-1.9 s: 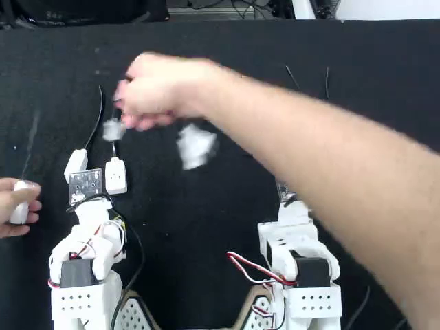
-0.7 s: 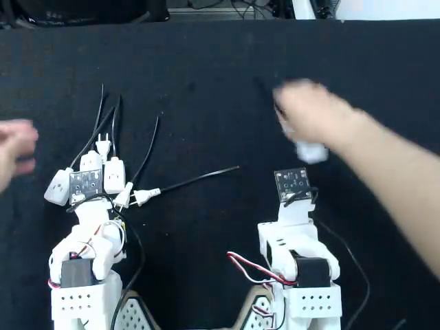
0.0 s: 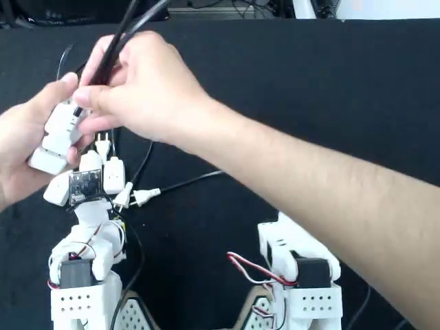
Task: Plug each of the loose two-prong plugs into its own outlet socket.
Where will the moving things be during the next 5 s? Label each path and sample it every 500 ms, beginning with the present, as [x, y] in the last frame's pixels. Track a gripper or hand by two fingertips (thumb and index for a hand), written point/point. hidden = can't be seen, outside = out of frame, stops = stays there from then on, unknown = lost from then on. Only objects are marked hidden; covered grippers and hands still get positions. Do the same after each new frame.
white socket with black cord: [60, 136] [45, 120] [36, 116] [61, 133] [98, 131] [105, 129] stops
white socket with black cord: [49, 156] [27, 137] [13, 144] [31, 161] [69, 189] [78, 195] stops
white two-prong plug with black cord: [72, 115] [67, 102] [73, 96] [139, 136] [112, 142] [102, 141] stops
white two-prong plug with black cord: [70, 126] [63, 113] [74, 106] [137, 145] [114, 153] [104, 152] stops
left gripper: [95, 212]/[104, 212] [95, 212]/[104, 212] [95, 212]/[104, 212] [95, 212]/[104, 212] [95, 212]/[104, 212] [95, 212]/[104, 212] [95, 212]/[104, 212] [95, 212]/[104, 212] [95, 212]/[104, 212] [97, 212]/[110, 214] [100, 214]/[120, 217]
hand on the left: [74, 78]/[84, 103] [78, 78]/[70, 96] [59, 80]/[55, 102] [60, 128]/[52, 119] [61, 132]/[65, 134] outside outside outside outside outside outside
hand on the right: [75, 97]/[82, 84] [79, 92]/[85, 81] [97, 75]/[100, 69] [136, 113]/[146, 101] [208, 122]/[211, 114] outside outside outside outside outside outside

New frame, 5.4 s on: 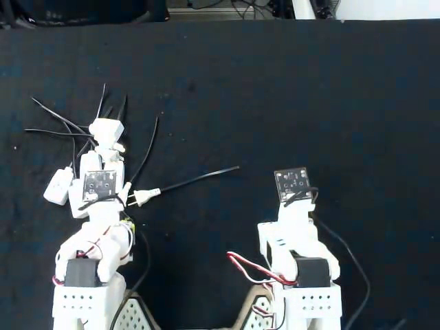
white socket with black cord: [113, 172] [113, 172] [113, 172] [113, 172] [113, 172] [112, 172] [104, 168] [104, 168] hidden hidden hidden
white socket with black cord: [105, 129] [105, 129] [105, 129] [105, 129] [105, 129] [105, 129] [100, 118] [100, 118] hidden hidden hidden
white two-prong plug with black cord: [125, 191] [125, 191] [125, 191] [125, 191] [125, 191] [125, 191] [125, 191] [125, 191] [119, 189] [112, 186] [103, 184]
white two-prong plug with black cord: [102, 153] [102, 153] [102, 153] hidden hidden hidden [94, 148] [94, 148] hidden hidden hidden
white two-prong plug with black cord: [102, 141] [102, 141] [102, 141] hidden hidden hidden [86, 126] hidden hidden hidden hidden
left gripper: [103, 214]/[128, 220] [88, 194]/[111, 195] [70, 165]/[94, 164] [75, 159]/[104, 159] [87, 159]/[120, 161] [91, 153]/[127, 156] [48, 132]/[74, 124] [79, 141]/[120, 142] [87, 150]/[123, 150] [94, 158]/[126, 159] [98, 164]/[128, 165]
right gripper: [283, 206]/[294, 205] [270, 188]/[285, 184] [279, 169]/[298, 162] [265, 170]/[283, 163] [243, 175]/[260, 169] [226, 180]/[242, 173] stops

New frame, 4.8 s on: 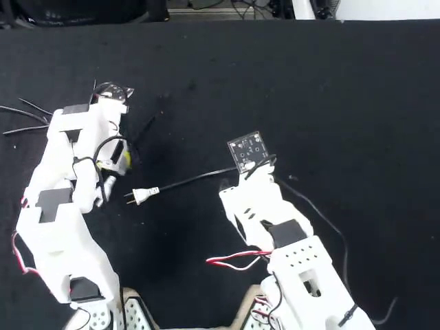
white two-prong plug with black cord: [154, 192] [154, 192] [154, 192] [154, 192] [146, 189] [125, 179] [141, 179] [213, 192] [212, 190] stops
white two-prong plug with black cord: [108, 185] [96, 183] [84, 182] [77, 181] hidden hidden hidden [78, 180] hidden [78, 180] [78, 180]
left gripper: [99, 164]/[128, 164] [97, 165]/[129, 167] [94, 166]/[130, 171] [107, 174]/[141, 182] [129, 183]/[152, 191] [120, 174]/[136, 180] [137, 172]/[151, 179] [212, 186]/[224, 197] [119, 121]/[142, 125] [37, 145]/[64, 139] [11, 175]/[35, 166]
right gripper: [225, 181]/[242, 175] [230, 178]/[247, 173] [235, 176]/[252, 170] [239, 174]/[255, 169] [240, 174]/[257, 169] [244, 173]/[262, 168] [263, 169]/[280, 166] [294, 164]/[311, 166] [290, 164]/[307, 166] stops

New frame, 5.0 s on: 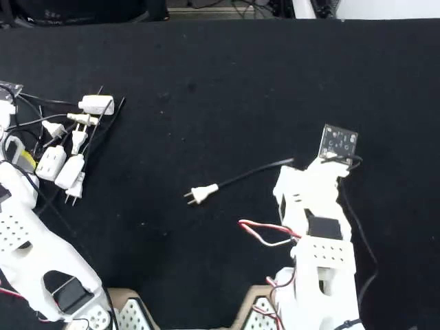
white socket with black cord: hidden hidden hidden hidden hidden hidden [104, 169] [140, 184] [141, 186] [168, 194] [177, 196]
white socket with black cord: [28, 188] [24, 188] [22, 184] [19, 186] stops
white two-prong plug with black cord: [212, 189] [212, 189] [212, 189] [212, 189] [212, 189] [212, 189] [212, 189] [212, 189] [212, 189] [212, 189] [221, 188]
white two-prong plug with black cord: [49, 126] [41, 126] [21, 122] hidden hidden hidden hidden hidden hidden hidden hidden
left gripper: [11, 175]/[35, 166] [5, 177]/[19, 168] [0, 177]/[3, 169] outside outside outside [107, 155]/[122, 161] [145, 168]/[158, 175] [103, 164]/[118, 166] [141, 184]/[155, 190] [175, 157]/[191, 163]

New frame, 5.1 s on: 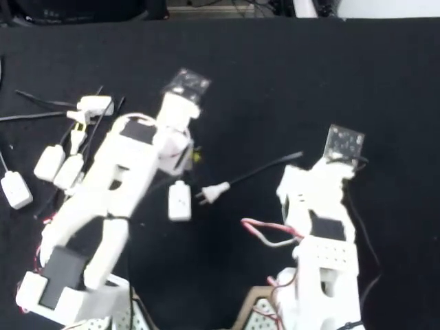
white socket with black cord: [179, 197] [196, 197] [216, 198] [217, 196] [217, 196] [217, 196] [212, 196] [188, 202] [166, 211] [163, 212] [168, 202]
white two-prong plug with black cord: [223, 188] [233, 185] [245, 182] [254, 178] stops
left gripper: [181, 151]/[199, 157] [188, 167]/[202, 174] [197, 192]/[208, 200] [217, 157]/[234, 162] [180, 148]/[197, 153] [173, 147]/[193, 152] [179, 161]/[199, 162] [124, 179]/[155, 171] [95, 175]/[129, 167] [117, 208]/[142, 219] [148, 207]/[165, 218]

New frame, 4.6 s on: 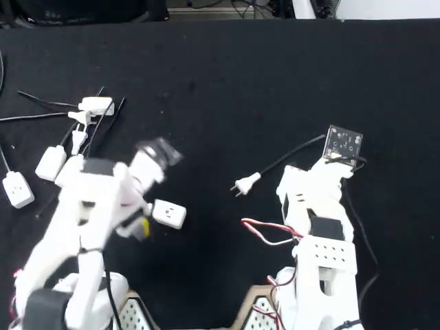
white socket with black cord: [163, 212] [170, 199] [176, 173] [176, 173] [176, 168] [177, 164] [177, 160] [177, 161] [178, 161] [179, 171] [174, 183]
left gripper: [124, 217]/[147, 232] [154, 205]/[170, 214] [165, 157]/[181, 162] [129, 136]/[146, 138] [131, 139]/[148, 141] [133, 142]/[150, 143] [135, 144]/[152, 146] [136, 140]/[153, 142] [155, 138]/[171, 141] [170, 148]/[186, 152] [141, 155]/[158, 157]

